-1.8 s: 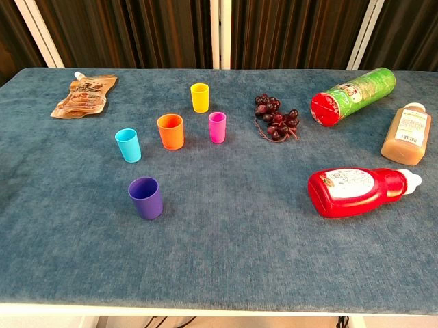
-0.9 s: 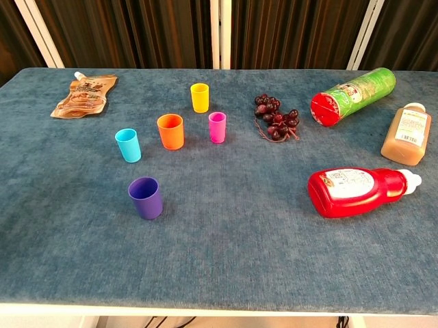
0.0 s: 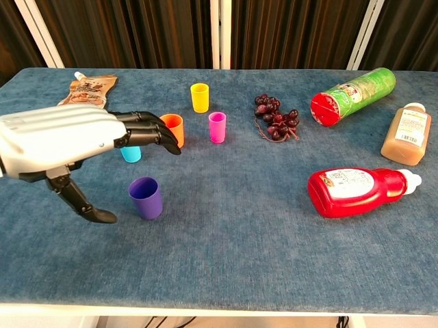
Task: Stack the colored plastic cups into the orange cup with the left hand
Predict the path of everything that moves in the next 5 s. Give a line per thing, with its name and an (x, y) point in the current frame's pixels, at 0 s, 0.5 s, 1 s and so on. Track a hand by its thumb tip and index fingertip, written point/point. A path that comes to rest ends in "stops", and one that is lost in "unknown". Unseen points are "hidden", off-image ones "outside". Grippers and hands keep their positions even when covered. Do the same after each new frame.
purple plastic cup: (146, 198) (146, 198) (145, 198) (142, 177) (141, 115) (156, 95) (167, 106) (169, 118) (171, 131) stops
white robot hand with black fingers: (115, 219)/(179, 152) (127, 217)/(172, 174) (136, 214)/(164, 190) (137, 192)/(158, 171) (140, 127)/(156, 108) (157, 104)/(170, 88) (169, 113)/(181, 99) (170, 118)/(186, 98) (175, 104)/(196, 74) (188, 83)/(205, 55) (197, 98)/(210, 73)

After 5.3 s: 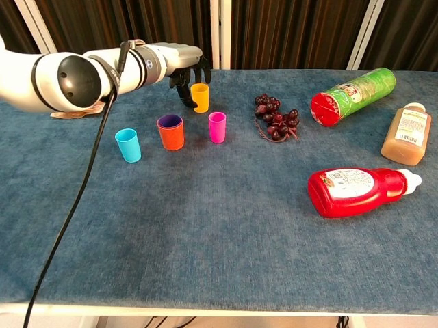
yellow plastic cup: (200, 98) (199, 98) (197, 93) (203, 82) (167, 90) (158, 96) (164, 105) (171, 115) (171, 130) stops
white robot hand with black fingers: (196, 106)/(208, 82) (199, 103)/(206, 87) (198, 98)/(203, 82) (204, 86)/(211, 71) (166, 96)/(175, 79) (157, 102)/(166, 85) (164, 110)/(173, 94) (169, 116)/(181, 97) (153, 117)/(176, 89) (102, 139)/(131, 104) (113, 153)/(138, 114)

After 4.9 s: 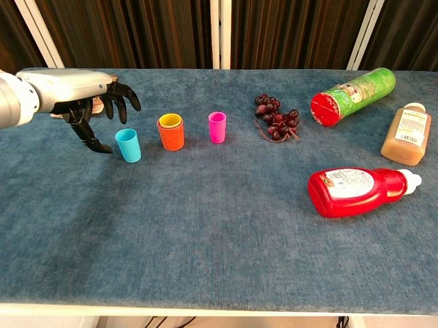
light blue plastic cup: (129, 146) (129, 146) (129, 144) (130, 139) (143, 98) (160, 98) (165, 104) (167, 119) (171, 130) stops
white robot hand with black fingers: (111, 151)/(139, 109) (119, 157)/(137, 128) (126, 152)/(138, 130) (128, 146)/(136, 125) (142, 104)/(146, 82) (160, 104)/(164, 82) (165, 110)/(169, 89) (169, 113)/(176, 89) (185, 112)/(197, 85) (208, 126)/(221, 101) (214, 130)/(226, 109)

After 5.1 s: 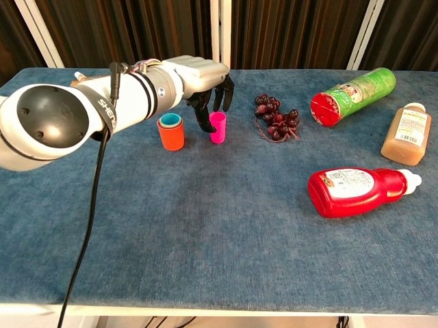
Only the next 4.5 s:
pink plastic cup: (217, 128) (217, 128) (217, 128) (221, 116) (182, 91) (164, 103) (166, 110) (171, 125) (171, 130) (171, 130)
white robot hand with black fingers: (215, 131)/(226, 110) (217, 131)/(225, 113) (218, 131)/(224, 115) (222, 120)/(227, 103) (181, 94)/(187, 76) (163, 105)/(169, 88) (166, 113)/(172, 96) (158, 111)/(178, 79) (114, 94)/(144, 32) outside

